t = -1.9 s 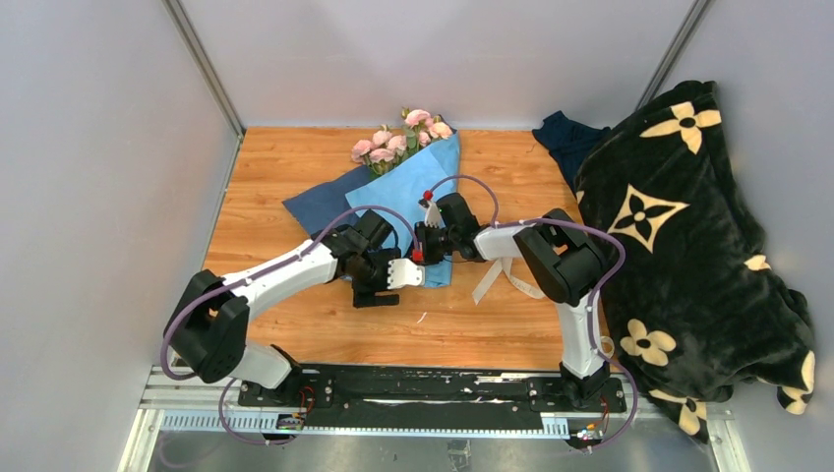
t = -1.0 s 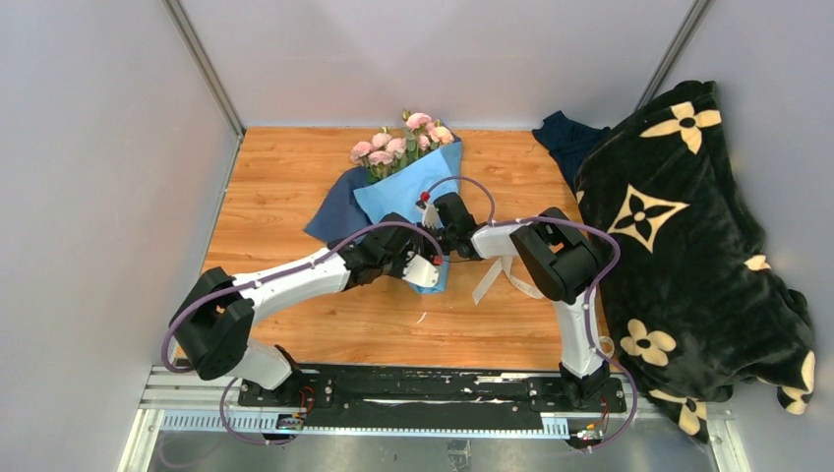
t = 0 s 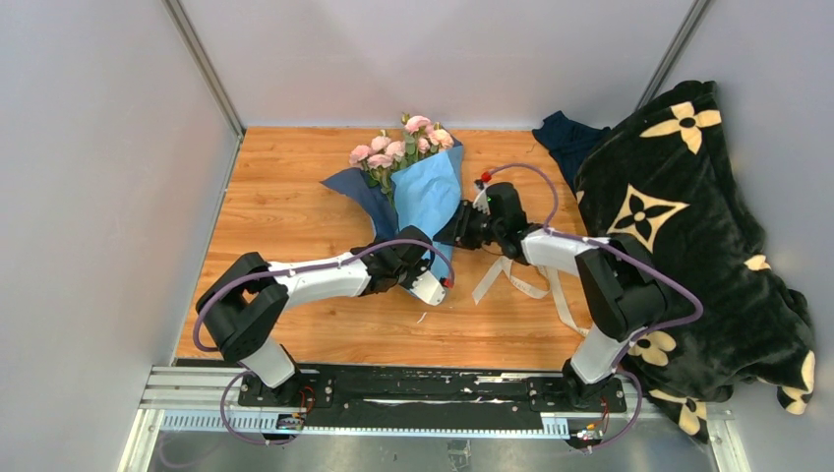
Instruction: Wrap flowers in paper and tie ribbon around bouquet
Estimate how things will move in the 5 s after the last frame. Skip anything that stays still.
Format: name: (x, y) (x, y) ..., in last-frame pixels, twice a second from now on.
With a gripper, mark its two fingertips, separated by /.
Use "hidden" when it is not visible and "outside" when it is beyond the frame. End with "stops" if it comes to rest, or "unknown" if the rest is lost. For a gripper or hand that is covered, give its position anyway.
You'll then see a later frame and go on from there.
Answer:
pink flower bunch: (403, 158) (404, 160) (407, 163) (409, 166) (407, 165) (406, 165) (405, 164) (405, 164) (424, 164) (442, 164) (442, 164)
blue wrapping paper: (410, 211) (413, 213) (413, 215) (413, 216) (412, 217) (412, 218) (412, 219) (414, 220) (422, 222) (430, 224) (431, 225)
robot's left gripper: (401, 253)/(401, 253) (416, 258)/(416, 258) (430, 273)/(430, 273) (430, 273)/(430, 273) (427, 273)/(427, 273) (429, 278)/(429, 278) (433, 277)/(433, 277) (434, 277)/(434, 277) (440, 269)/(427, 281) (439, 259)/(423, 293) (433, 259)/(434, 284)
robot's right gripper: (434, 238)/(440, 241) (443, 242)/(444, 242) (441, 246)/(444, 247) (454, 232)/(465, 231) (417, 225)/(423, 226) (407, 225)/(412, 227) (431, 188)/(443, 185) (396, 186)/(404, 183) (459, 207)/(459, 207) (464, 217)/(464, 217) (464, 217)/(464, 217)

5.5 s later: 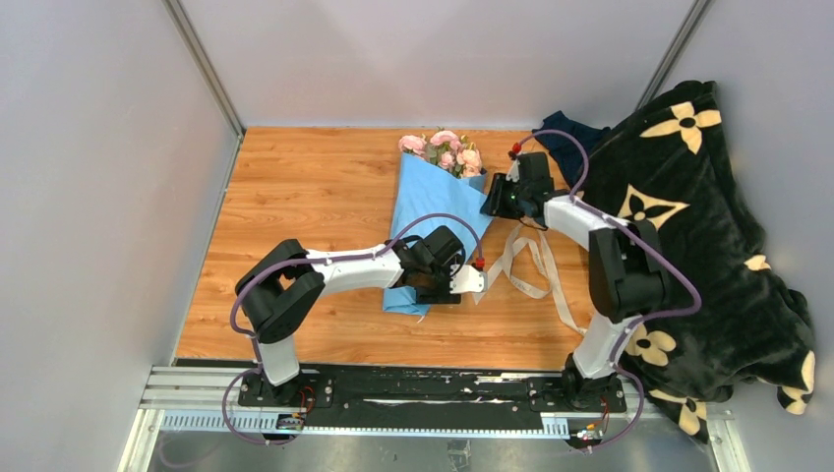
pink flower bunch: (442, 164) (441, 164) (440, 163) (437, 164) (434, 164) (434, 164) (434, 164) (434, 164) (434, 164) (431, 161) (424, 153)
robot's right gripper: (482, 210)/(493, 212) (469, 214)/(478, 214) (456, 231)/(463, 232) (471, 229)/(480, 229) (501, 269)/(517, 269) (500, 235)/(500, 235) (564, 171)/(564, 171) (522, 205)/(548, 206) (447, 227)/(470, 233) (438, 225)/(456, 233) (439, 225)/(439, 225)

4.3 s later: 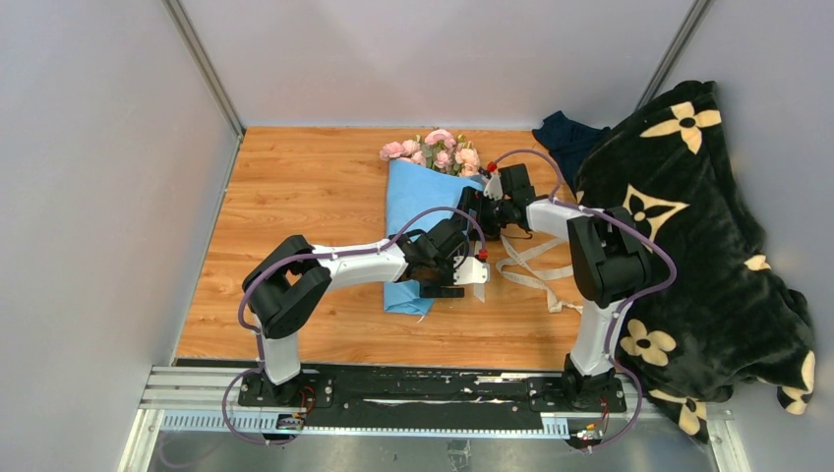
pink flower bunch: (434, 164) (427, 157) (420, 149) (416, 145) (417, 146) (419, 149) (423, 158) (427, 167) (424, 178) (420, 184) (421, 184)
blue wrapping paper: (426, 228) (424, 220) (422, 212) (422, 208) (423, 210) (424, 213) (421, 225) (418, 237) (410, 252) (407, 263) (412, 263)
cream ribbon: (536, 272) (534, 272) (533, 272) (530, 273) (524, 274) (516, 274) (485, 269) (454, 265) (442, 266) (453, 279) (462, 291)
robot's left gripper: (438, 263)/(438, 291) (439, 263)/(438, 291) (481, 235)/(488, 267) (474, 225)/(490, 249) (482, 239)/(487, 246) (445, 297)/(445, 297) (319, 330)/(319, 330) (306, 232)/(306, 232) (313, 141)/(313, 141) (411, 263)/(411, 264) (416, 272)/(416, 272)
robot's right gripper: (445, 230)/(466, 238) (443, 231)/(443, 231) (437, 207)/(437, 207) (445, 205)/(445, 205) (447, 206)/(447, 206) (451, 208)/(451, 208) (450, 193)/(450, 193) (445, 201)/(445, 201) (435, 255)/(435, 255) (434, 261)/(437, 262) (461, 242)/(472, 242)

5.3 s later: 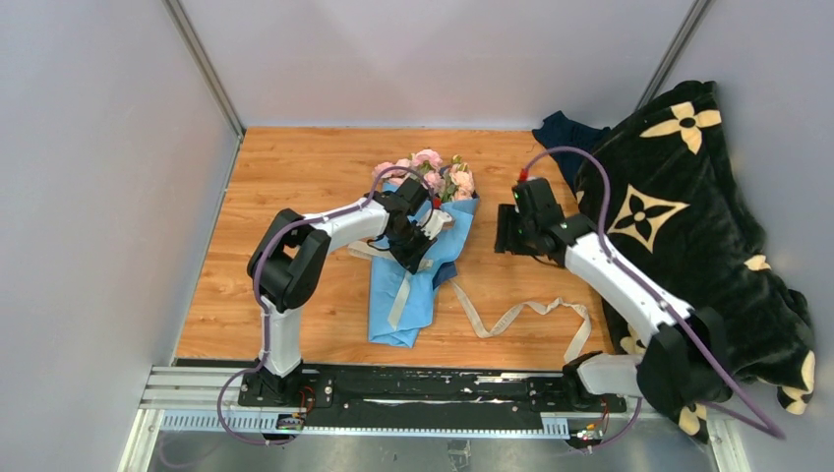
cream ribbon: (465, 292) (462, 283) (458, 274) (451, 267) (435, 264) (420, 260) (419, 241) stops
robot's left gripper: (416, 272)/(416, 272) (419, 273)/(419, 273) (419, 273)/(419, 273) (424, 271)/(424, 272) (425, 259)/(425, 259) (406, 245)/(406, 245) (381, 255)/(381, 255) (422, 234)/(422, 234) (431, 209)/(431, 209) (423, 187)/(433, 219) (414, 206)/(412, 225)
robot's right gripper: (497, 245)/(519, 247) (521, 294)/(540, 305) (529, 302)/(529, 302) (492, 179)/(492, 179) (415, 205)/(415, 205) (406, 246)/(406, 246) (396, 211)/(396, 211) (399, 232)/(406, 228) (441, 231)/(447, 230) (449, 242)/(454, 241) (442, 242)/(445, 242)

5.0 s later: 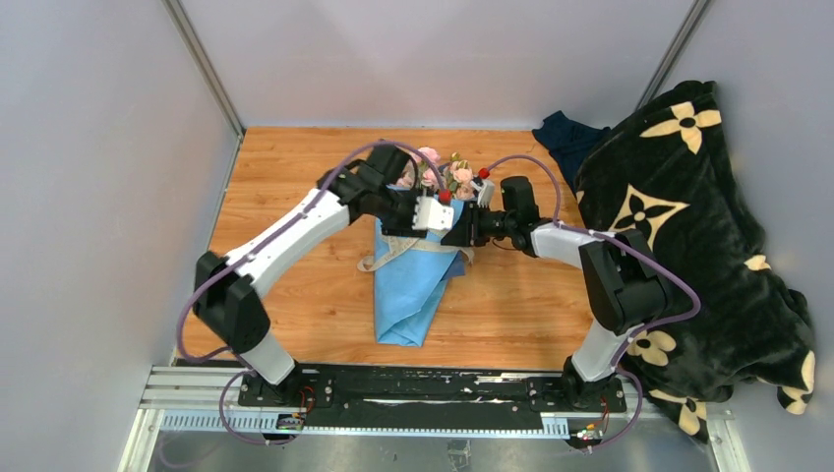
cream ribbon: (416, 244) (416, 244) (416, 246) (412, 241) (409, 235) (405, 231) (401, 232) (400, 233) (400, 233) (400, 233) (403, 223)
robot's left gripper: (416, 211)/(412, 231) (415, 230)/(412, 248) (406, 246)/(406, 246) (416, 223)/(416, 224) (412, 217)/(412, 217) (407, 213)/(407, 213) (403, 214)/(403, 214) (406, 233)/(406, 233) (409, 232)/(409, 232) (405, 233)/(405, 233) (397, 214)/(397, 214)
robot's right gripper: (441, 242)/(444, 242) (441, 241)/(443, 241) (441, 238)/(442, 238) (441, 251)/(442, 250) (433, 251)/(436, 249) (420, 245)/(422, 241) (418, 237)/(420, 236) (421, 230)/(425, 226) (405, 238)/(411, 222) (403, 219)/(403, 218) (423, 241)/(423, 241)

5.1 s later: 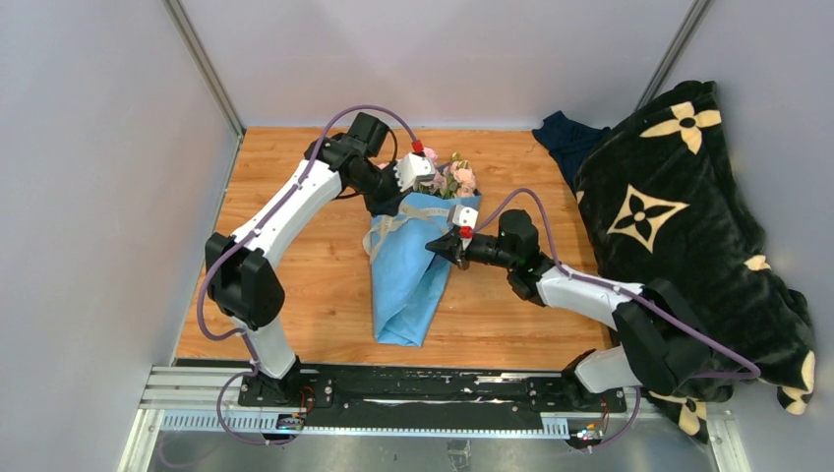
cream ribbon: (404, 222) (399, 225) (396, 223) (401, 222) (397, 227) (397, 228) (400, 235) (403, 238) stops
robot's left gripper: (397, 214)/(397, 214) (398, 216)/(398, 216) (402, 213)/(402, 213) (399, 213)/(399, 213) (400, 223)/(400, 223) (393, 211)/(397, 223) (367, 199)/(378, 214) (376, 216)/(387, 232) (386, 233)/(390, 239) (383, 211)/(384, 211) (389, 228)/(389, 228)
robot's right gripper: (425, 246)/(425, 246) (395, 233)/(401, 219) (390, 209)/(402, 193) (429, 229)/(436, 213) (414, 225)/(419, 197) (416, 218)/(416, 218) (425, 231)/(425, 231) (437, 243)/(437, 243) (438, 245)/(438, 245) (441, 245)/(441, 245) (434, 245)/(439, 235)

